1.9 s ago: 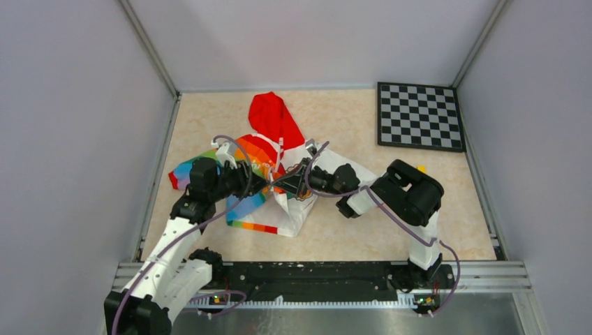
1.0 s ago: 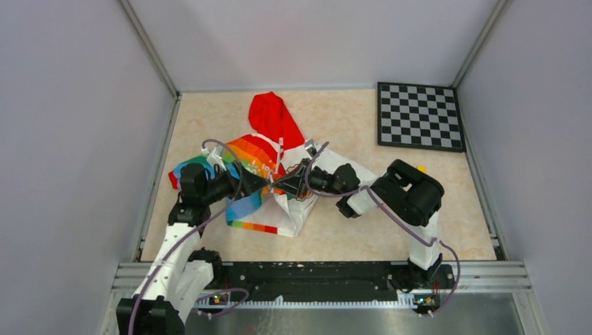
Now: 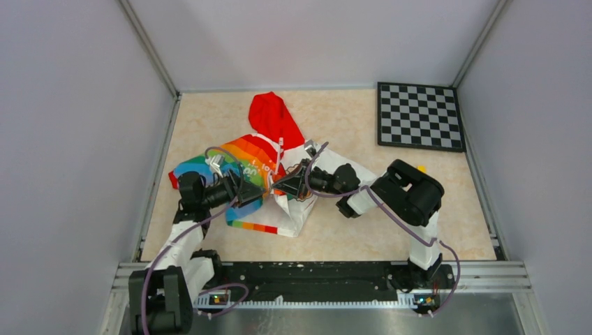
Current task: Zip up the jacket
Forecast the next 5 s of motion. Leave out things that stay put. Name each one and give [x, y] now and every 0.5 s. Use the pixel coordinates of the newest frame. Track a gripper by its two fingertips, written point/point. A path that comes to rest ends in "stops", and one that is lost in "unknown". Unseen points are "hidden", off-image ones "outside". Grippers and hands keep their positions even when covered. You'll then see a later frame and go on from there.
robot's left gripper: [262, 193]/[265, 188] [264, 191]/[265, 188] [266, 191]/[268, 189] [267, 190]/[267, 190] [269, 191]/[269, 191] [265, 192]/[268, 192] [251, 184]/[264, 181] [262, 199]/[267, 190] [262, 191]/[261, 181] [265, 189]/[262, 181] [263, 183]/[263, 182]
robot's right gripper: [271, 185]/[271, 185] [271, 185]/[271, 185] [271, 185]/[271, 185] [271, 184]/[271, 184] [265, 172]/[265, 172] [265, 176]/[265, 176] [268, 184]/[268, 184] stops

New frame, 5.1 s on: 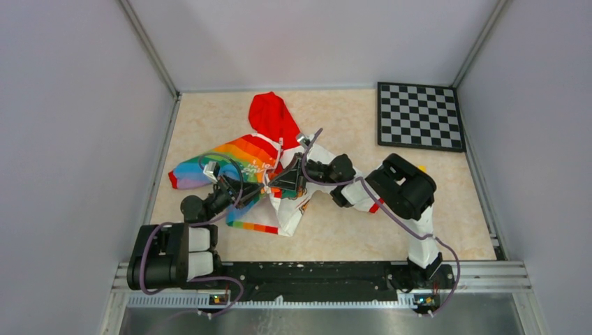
robot's left gripper: [263, 183]/[263, 183] [265, 188]/[265, 188] [265, 188]/[265, 188] [272, 190]/[272, 190] [273, 191]/[273, 191] [272, 192]/[272, 192] [272, 192]/[272, 192] [276, 194]/[276, 194] stops
robot's right gripper: [268, 184]/[268, 184] [267, 185]/[267, 185] [264, 182]/[264, 182] [263, 179]/[263, 179] [267, 180]/[267, 180] [268, 180]/[268, 180] [267, 181]/[267, 181] [268, 181]/[268, 181] [281, 183]/[282, 184] [298, 189]/[308, 174] [291, 218]/[294, 197]

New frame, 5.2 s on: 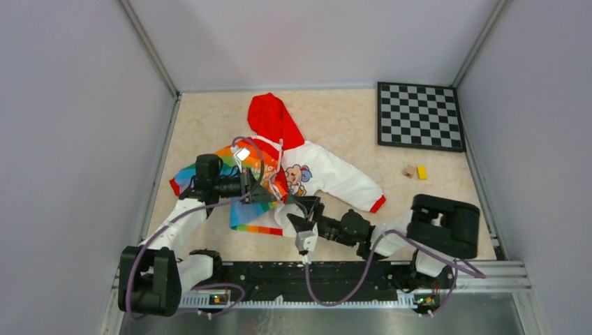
robot's right gripper: [286, 213]/[289, 198] [278, 205]/[280, 194] [277, 203]/[279, 190] [278, 201]/[283, 188] [281, 201]/[285, 190] [280, 200]/[283, 193] [280, 198]/[281, 197] [281, 197]/[282, 196] [282, 195]/[282, 195] [278, 186]/[278, 186] [266, 177]/[266, 177]

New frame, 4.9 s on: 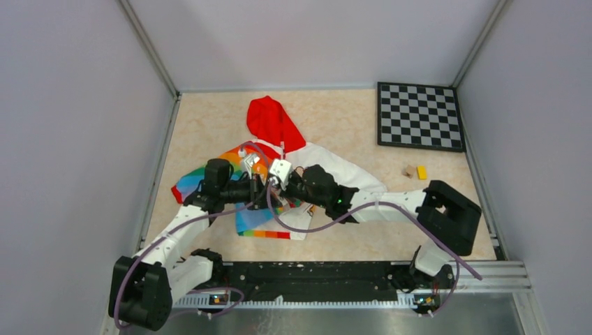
robot's right gripper: [270, 183]/[270, 183] [275, 182]/[277, 179] [281, 186]/[281, 176] [280, 189]/[278, 188] [281, 179]/[280, 175] [281, 187]/[280, 184] [277, 190]/[276, 188] [276, 193]/[274, 191] [276, 195]/[274, 192] [276, 200]/[275, 199] [277, 196]/[277, 196]

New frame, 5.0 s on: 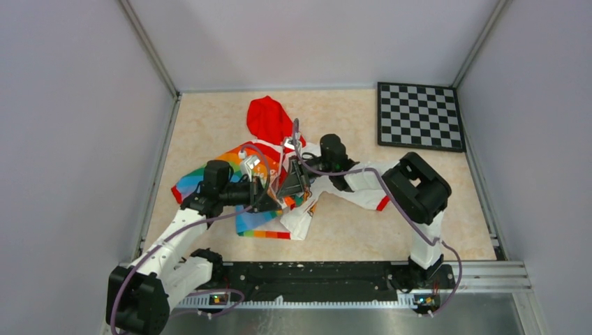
robot's left gripper: [281, 207]/[281, 207] [270, 203]/[278, 199] [267, 214]/[268, 201] [270, 205]/[271, 195] [270, 198]/[272, 193] [275, 193]/[275, 193] [278, 202]/[278, 202] [279, 205]/[279, 205] stops
robot's right gripper: [276, 196]/[276, 196] [278, 190]/[278, 190] [276, 187]/[276, 187] [275, 184]/[275, 184] [274, 183]/[274, 183] [274, 184]/[274, 184] [276, 191]/[278, 189] [288, 200]/[290, 198] [287, 201]/[289, 199] [289, 204]/[291, 203] [289, 205]/[289, 205]

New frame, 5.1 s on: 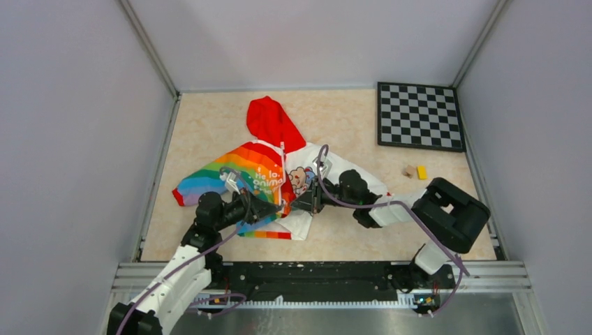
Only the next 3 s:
robot's left gripper: [280, 207]/[280, 207] [277, 205]/[277, 205] [271, 214]/[271, 214] [264, 217]/[264, 217] [262, 213]/[262, 213] [254, 221]/[272, 211] [245, 172]/[263, 172]
robot's right gripper: [290, 204]/[290, 204] [287, 195]/[287, 195] [278, 176]/[278, 176] [285, 142]/[285, 142] [278, 126]/[278, 126] [285, 135]/[298, 121] [333, 119]/[361, 107]

